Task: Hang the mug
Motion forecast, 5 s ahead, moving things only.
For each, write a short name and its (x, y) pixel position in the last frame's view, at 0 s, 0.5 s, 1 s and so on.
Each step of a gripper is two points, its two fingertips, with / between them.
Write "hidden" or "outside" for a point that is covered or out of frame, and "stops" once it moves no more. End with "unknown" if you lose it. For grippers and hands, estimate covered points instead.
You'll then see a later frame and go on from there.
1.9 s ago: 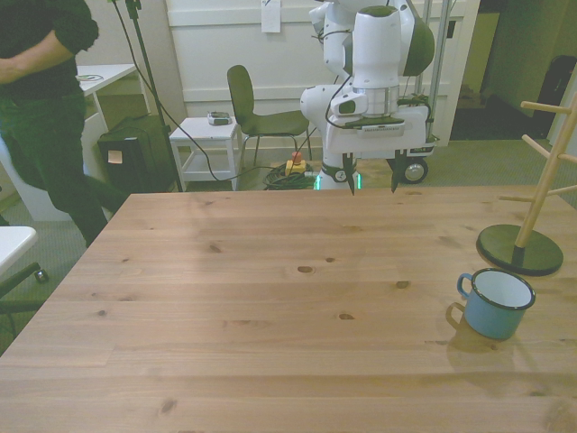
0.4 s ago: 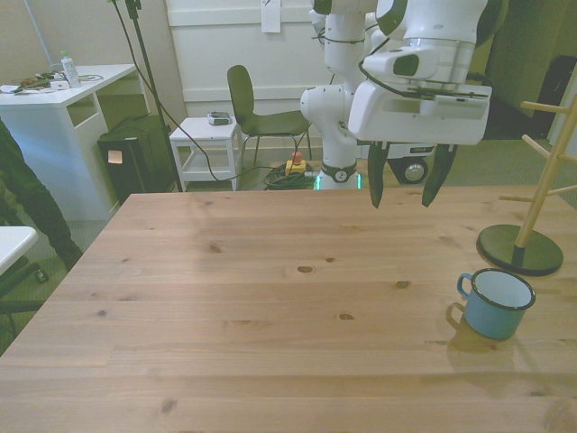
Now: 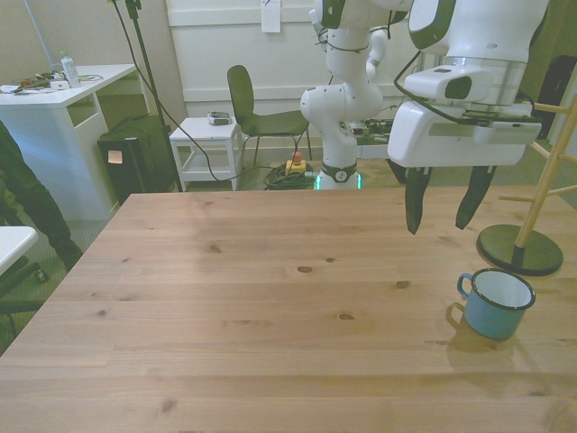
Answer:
blue enamel mug: (497, 303) (497, 303) (497, 303) (499, 303) (501, 303) (501, 303) (502, 303) (506, 305) (509, 307) (510, 302) (498, 274)
robot gripper: (414, 235)/(460, 229) (419, 272)/(463, 262) (422, 297)/(462, 286) (444, 298)/(484, 286) (466, 304)/(505, 290) (479, 323)/(518, 307) (474, 332)/(510, 316) (479, 331)/(503, 319) (483, 330)/(496, 323) (484, 323)/(491, 319) (474, 294)/(480, 292)

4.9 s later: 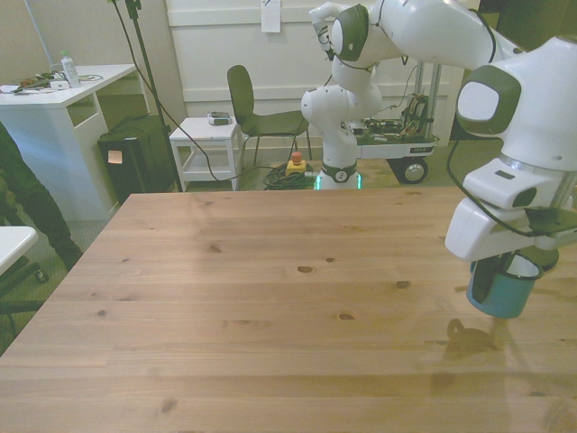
blue enamel mug: (502, 282) (470, 206) (477, 155) (485, 112) (496, 94) (510, 90) (529, 90) (548, 101) (551, 114) (546, 124) (540, 133)
robot gripper: (478, 302)/(484, 300) (442, 225)/(449, 223) (450, 174)/(457, 173) (459, 131)/(466, 130) (471, 113)/(477, 112) (485, 110)/(491, 109) (504, 110)/(511, 109) (523, 120)/(530, 118) (529, 132)/(536, 131) (527, 134)/(539, 131) (524, 135)/(542, 131)

